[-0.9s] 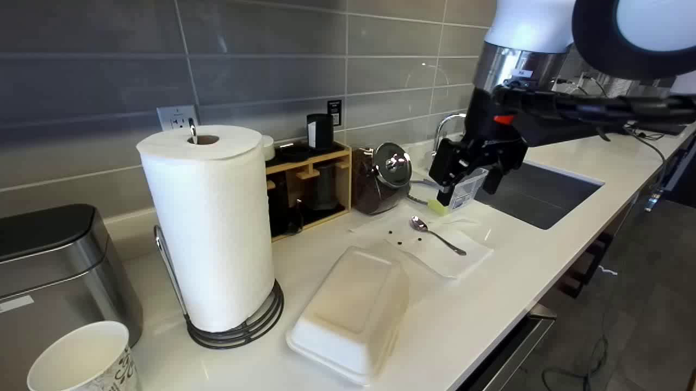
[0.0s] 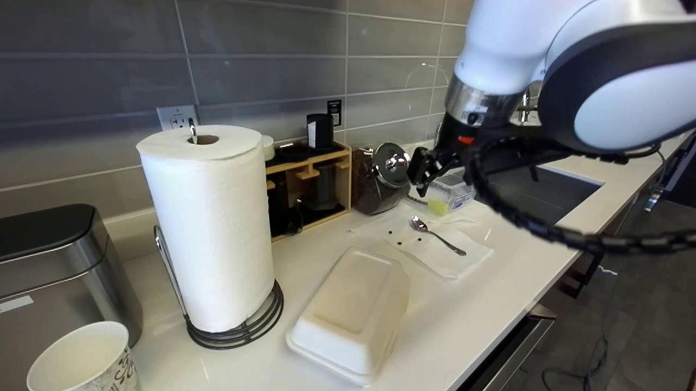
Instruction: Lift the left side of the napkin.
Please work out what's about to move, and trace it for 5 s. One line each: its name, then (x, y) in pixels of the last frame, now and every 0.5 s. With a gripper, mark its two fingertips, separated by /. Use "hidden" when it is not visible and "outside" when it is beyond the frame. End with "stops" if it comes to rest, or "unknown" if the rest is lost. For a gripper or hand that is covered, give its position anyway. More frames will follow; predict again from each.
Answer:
gripper: (465, 182)/(422, 193) (458, 182)/(420, 201) (437, 208)/(410, 233) (432, 207)/(406, 233) (428, 215)/(405, 242) (425, 221)/(405, 248) (424, 225)/(403, 253) (426, 226)/(405, 253) (425, 231)/(409, 252) stops

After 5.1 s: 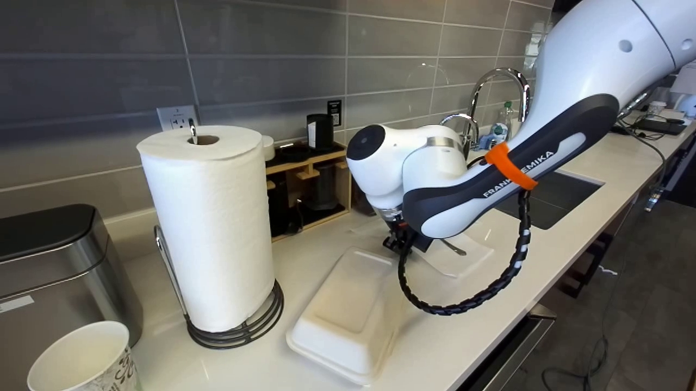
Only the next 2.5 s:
gripper: (420, 231)/(408, 249) (416, 226)/(405, 242) (418, 217)/(408, 229) (421, 216)/(411, 227) (412, 215)/(394, 235) (417, 221)/(387, 238)

